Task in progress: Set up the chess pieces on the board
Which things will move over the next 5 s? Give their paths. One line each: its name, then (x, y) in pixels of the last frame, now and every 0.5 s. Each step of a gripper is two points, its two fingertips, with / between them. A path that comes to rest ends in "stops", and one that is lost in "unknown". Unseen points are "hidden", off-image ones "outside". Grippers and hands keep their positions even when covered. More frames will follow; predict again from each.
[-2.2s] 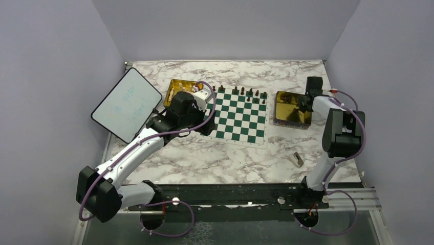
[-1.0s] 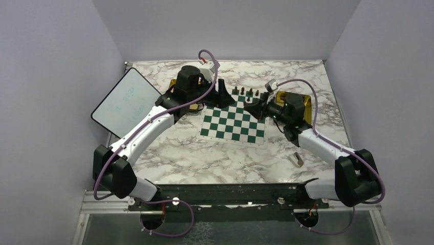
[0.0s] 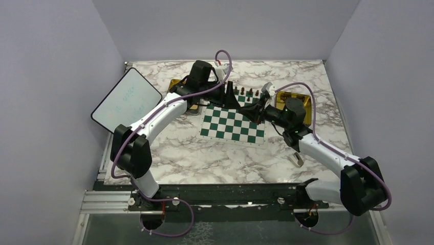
dark chess bishop: (239, 109) (239, 110) (237, 102) hidden hidden hidden hidden hidden hidden hidden (229, 89)
robot's left gripper: (234, 106)/(240, 107) (238, 108)/(240, 108) (238, 106)/(239, 106) (233, 85)/(234, 86) (229, 81)/(230, 82) (224, 81)/(225, 81) (227, 83)/(228, 83) (228, 85)/(229, 85) (227, 88)/(229, 88) (227, 89)/(232, 90) (225, 72)/(234, 74)
robot's right gripper: (239, 110)/(240, 108) (238, 112)/(239, 110) (236, 115)/(243, 107) (243, 117)/(256, 108) (246, 118)/(260, 113) (248, 118)/(263, 114) (250, 117)/(265, 113) (250, 116)/(266, 112) (251, 116)/(267, 113) (252, 116)/(269, 114) (254, 110)/(272, 111)

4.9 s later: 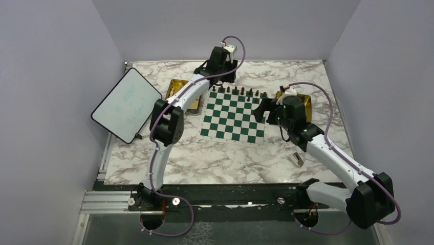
dark chess pawn: hidden hidden hidden hidden hidden hidden (288, 104) (281, 96) (250, 104) (236, 117) (230, 125)
robot's left gripper: (226, 76)/(234, 78) (213, 82)/(230, 86) (186, 107)/(206, 111) (179, 106)/(200, 111) (182, 107)/(202, 112) (183, 107)/(202, 112) (186, 107)/(203, 113) (197, 113)/(211, 121) (216, 121)/(223, 136) (223, 116)/(226, 133) (231, 118)/(230, 132)
robot's right gripper: (254, 111)/(272, 112) (263, 103)/(280, 106) (290, 100)/(294, 102) (289, 97)/(293, 98) (291, 99)/(295, 99) (289, 99)/(293, 99) (291, 99)/(292, 100) (283, 91)/(284, 92) (247, 105)/(248, 104) (233, 123)/(233, 123) (232, 127)/(232, 126)

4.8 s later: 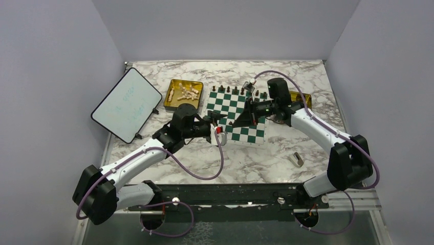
dark chess pawn: (231, 124) (230, 126) (230, 127) (230, 127) (230, 127) (233, 119) (236, 110) (238, 106) hidden hidden hidden
robot's left gripper: (228, 117)/(228, 132) (233, 115)/(233, 131) (230, 124)/(229, 136) (232, 125)/(230, 136) (232, 127)/(232, 130) (232, 119)/(233, 122) (232, 114)/(235, 121) (223, 112)/(234, 128) (203, 115)/(217, 125) (193, 114)/(210, 121) (191, 114)/(209, 122)
robot's right gripper: (233, 126)/(233, 125) (232, 127)/(232, 127) (232, 128)/(232, 127) (232, 129)/(232, 128) (231, 128)/(232, 128) (232, 119)/(232, 119) (233, 114)/(234, 114) (241, 97)/(243, 96) stops

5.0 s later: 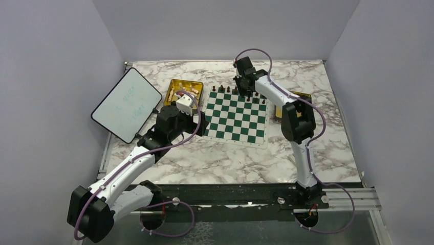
robot's right gripper: (242, 95)/(243, 95) (242, 97)/(243, 97) (242, 98)/(243, 98) (241, 97)/(243, 96) (241, 97)/(242, 96) (241, 98)/(243, 97) (240, 99)/(243, 98) (238, 98)/(244, 96) (247, 87)/(254, 86) (281, 92)/(288, 92) (287, 95)/(293, 96)

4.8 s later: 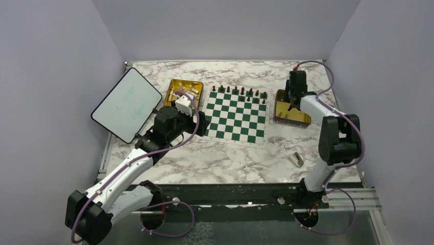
dark chess pawn: hidden hidden hidden hidden (286, 106) (287, 101) (277, 98) (254, 105) (247, 104) (243, 104) (241, 105)
robot's left gripper: (193, 113)/(210, 121) (193, 113)/(210, 121) (193, 113)/(210, 121) (193, 113)/(210, 121) (193, 114)/(209, 122) (198, 115)/(212, 125) (205, 113)/(218, 122) (208, 109)/(220, 119) (227, 105)/(235, 118) (234, 103)/(239, 117) (239, 101)/(243, 113)
robot's right gripper: (288, 97)/(294, 98) (284, 97)/(290, 98) (286, 99)/(291, 100) (287, 99)/(289, 99) (289, 100)/(290, 100) (290, 99)/(291, 99) (281, 93)/(282, 94) (255, 107)/(256, 107) (247, 106)/(248, 106) (245, 106)/(245, 106) (243, 107)/(243, 107)

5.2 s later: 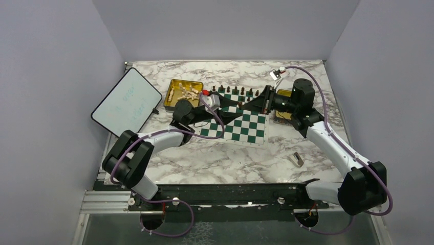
dark chess pawn: (240, 105) (239, 106) (224, 112) (210, 121) stops
robot's left gripper: (240, 103)/(243, 113) (239, 108)/(240, 109) (222, 111)/(222, 112) (210, 120)/(211, 121) (209, 122)/(210, 123) stops
robot's right gripper: (242, 107)/(242, 107) (242, 108)/(242, 108) (246, 113)/(247, 114) (252, 131)/(254, 130) (259, 137)/(261, 136) (256, 137)/(261, 135) (258, 134)/(264, 131) (256, 132)/(260, 131) stops

